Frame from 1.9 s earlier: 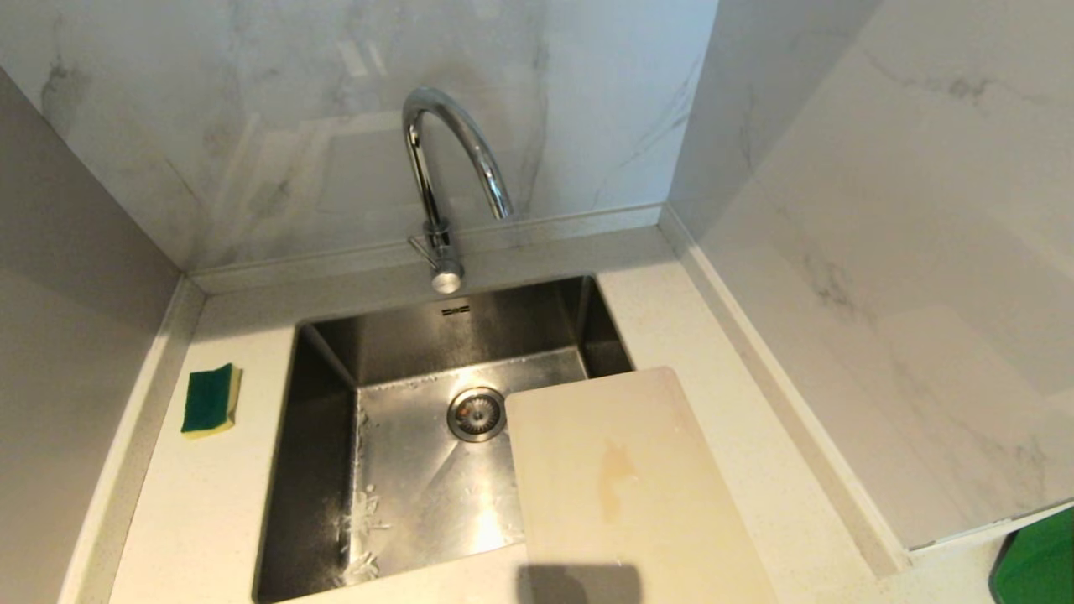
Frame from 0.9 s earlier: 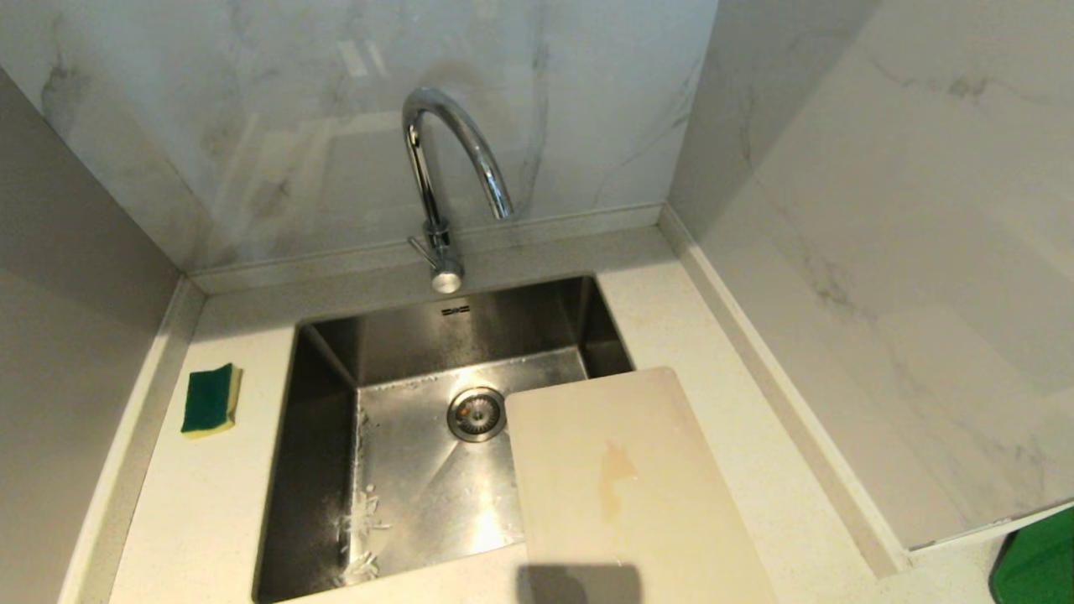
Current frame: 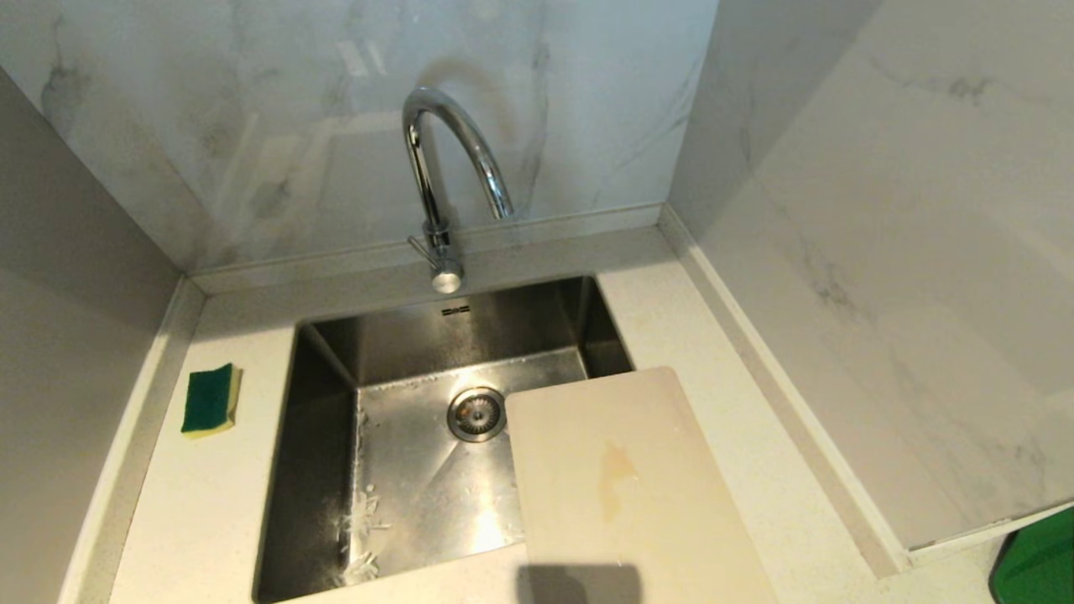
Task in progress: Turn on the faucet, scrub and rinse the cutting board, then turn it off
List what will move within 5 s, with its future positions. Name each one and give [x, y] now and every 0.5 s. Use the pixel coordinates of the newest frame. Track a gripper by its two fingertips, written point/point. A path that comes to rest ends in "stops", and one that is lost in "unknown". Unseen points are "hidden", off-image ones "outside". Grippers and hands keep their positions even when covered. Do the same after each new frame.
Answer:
robot's left gripper: outside outside [141, 226]/[142, 226] [277, 216]/[278, 215] [343, 222]/[344, 221] [376, 239]/[377, 239] [393, 246]/[394, 245] [400, 246]/[400, 246] [399, 248]/[400, 247] [396, 240]/[397, 240] [401, 236]/[401, 236]

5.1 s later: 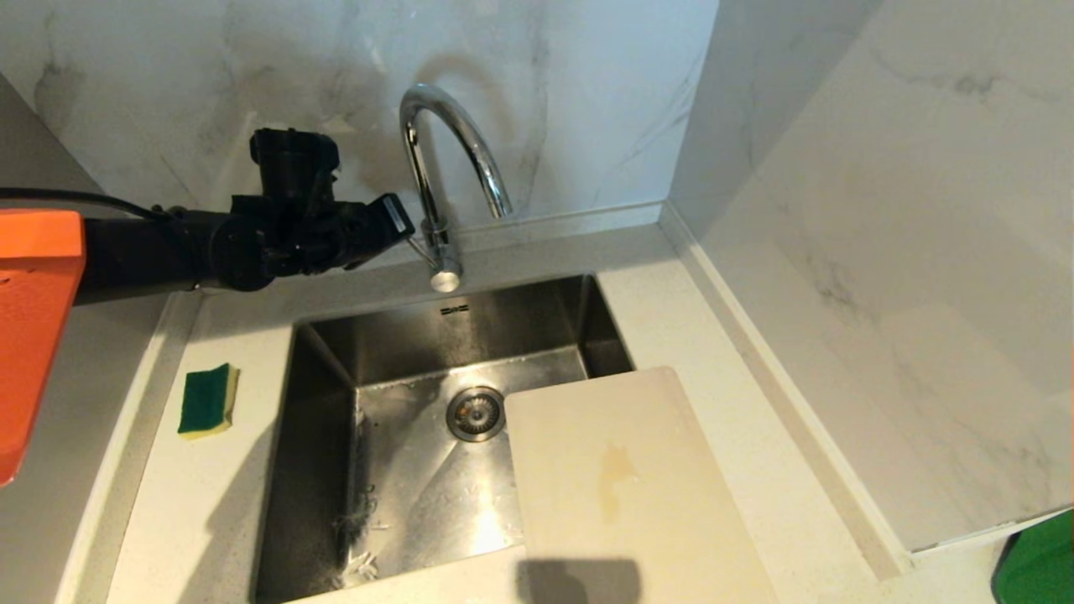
robot's left gripper: [405, 238]/[406, 237] [415, 252]/[416, 251] [412, 259]/[413, 259] [324, 294]/[326, 294] [165, 418]/[167, 418] [133, 463]/[149, 458] [141, 461]/[201, 440] [153, 438]/[224, 411] [166, 436]/[239, 409] [178, 434]/[250, 407] [205, 425]/[233, 415]

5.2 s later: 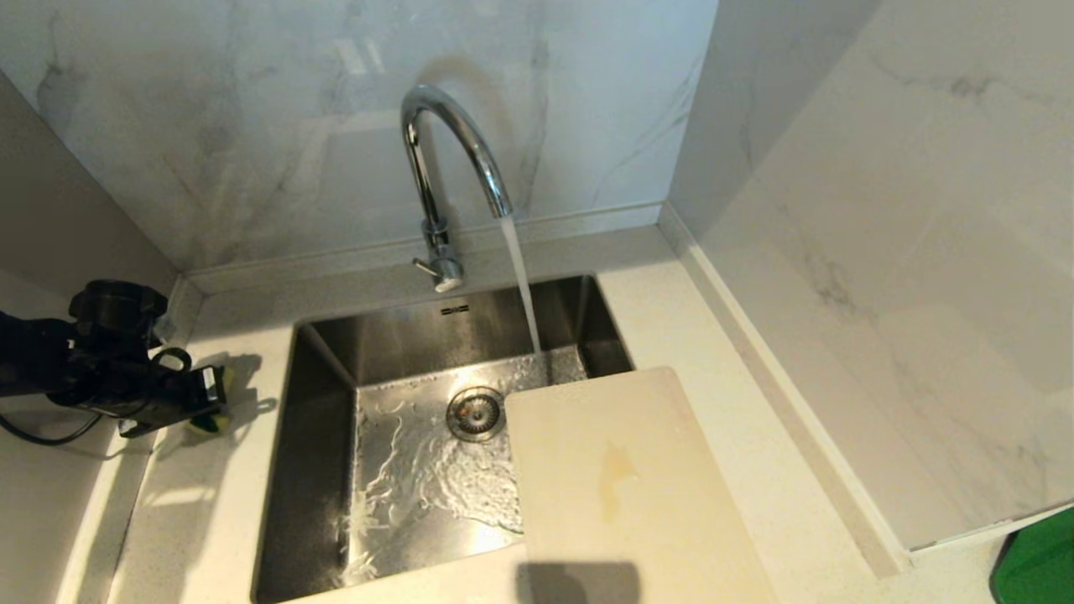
chrome faucet handle: [443, 275] [443, 275] [443, 275] [443, 275] [443, 275] [443, 275] [443, 275] [443, 275] [443, 275] [446, 266] [455, 233]
green and yellow sponge: [210, 399] [181, 384] hidden hidden hidden hidden hidden hidden hidden hidden hidden
beige cutting board: [629, 513] [629, 513] [629, 513] [629, 513] [629, 513] [629, 513] [629, 513] [629, 513] [629, 513] [629, 500] [630, 451]
robot's left gripper: [216, 419]/[219, 418] [191, 405]/[194, 404] [90, 401]/[93, 400] outside outside outside outside outside stops

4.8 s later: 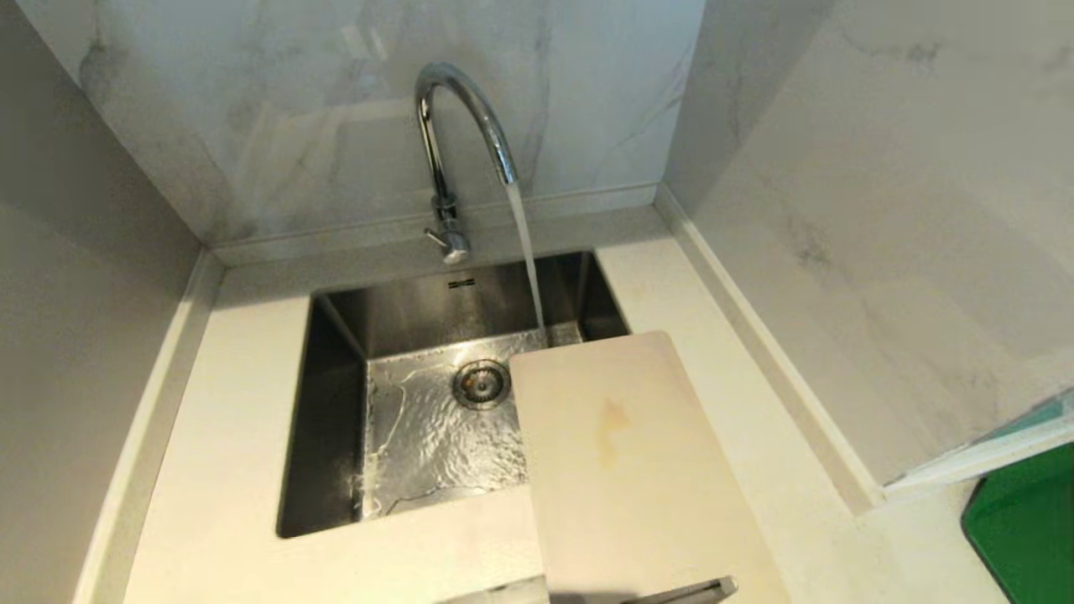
chrome faucet handle: [451, 248] [460, 212] [465, 193] stops
beige cutting board: [629, 475] [631, 417] [628, 383] stops
robot's right gripper: outside outside outside outside [928, 578]/[931, 581] [803, 518]/[836, 563] [766, 495]/[829, 575] [761, 493]/[844, 594] [697, 430]/[759, 513] [681, 453]/[746, 532] [683, 474]/[752, 553]

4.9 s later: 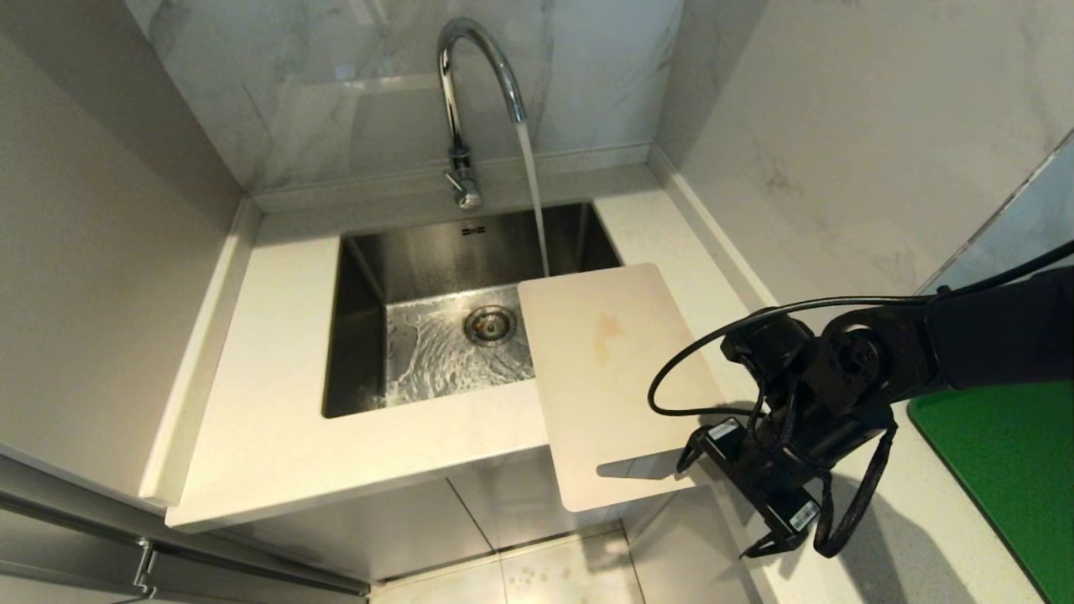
beige cutting board: [628, 383] [628, 383] [628, 383] [628, 383] [628, 383] [628, 383] [626, 380] [607, 402] [605, 406] [619, 386] [637, 360]
robot's right gripper: [683, 470]/[751, 549] [680, 481]/[748, 559] [663, 480]/[728, 555] [653, 479]/[716, 550] [650, 481]/[712, 551] [649, 484]/[709, 549] [652, 487]/[696, 536] [672, 498]/[684, 511] [685, 474]/[697, 487] [707, 416]/[719, 428] [727, 358]/[737, 368]

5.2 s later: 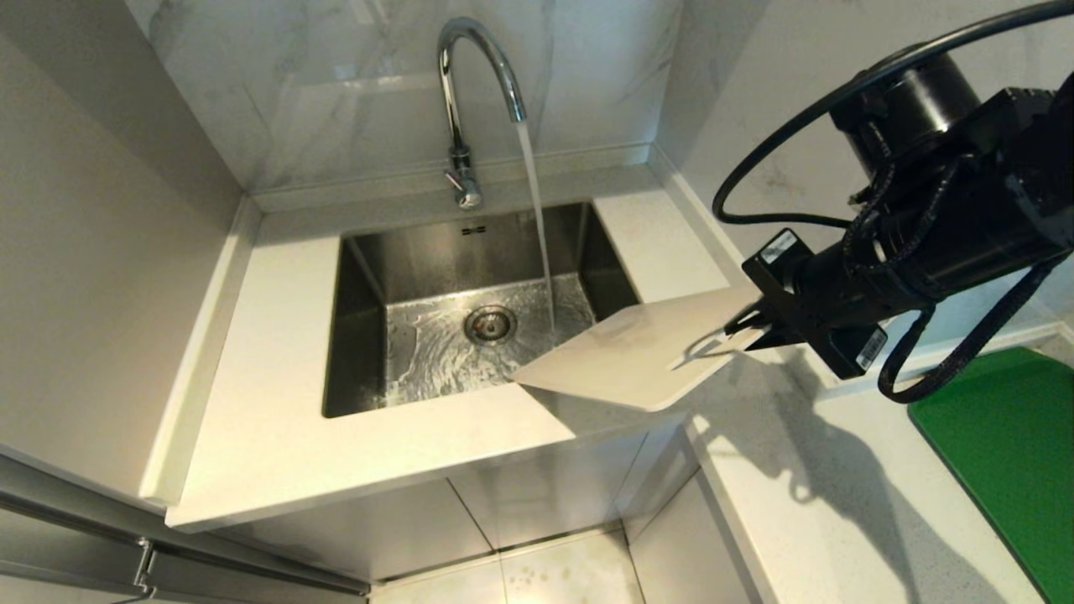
chrome faucet handle: [465, 193] [465, 193] [465, 193] [465, 193] [465, 193] [465, 193] [464, 195] [461, 210] [454, 243] [444, 281] [443, 284]
beige cutting board: [646, 346] [664, 295] [678, 258] [688, 269] [706, 305] [718, 300] [727, 277] [727, 280] [730, 270] [725, 267] [701, 273]
robot's right gripper: [735, 334]/[743, 343] [748, 269]/[754, 277] [764, 227]/[770, 235] [755, 227]/[760, 234] [767, 241]/[773, 246] [779, 222]/[785, 227] [786, 183]/[792, 189] [787, 176]/[793, 182] [794, 166]/[800, 172] [793, 165]/[799, 171] [765, 177]/[770, 183]

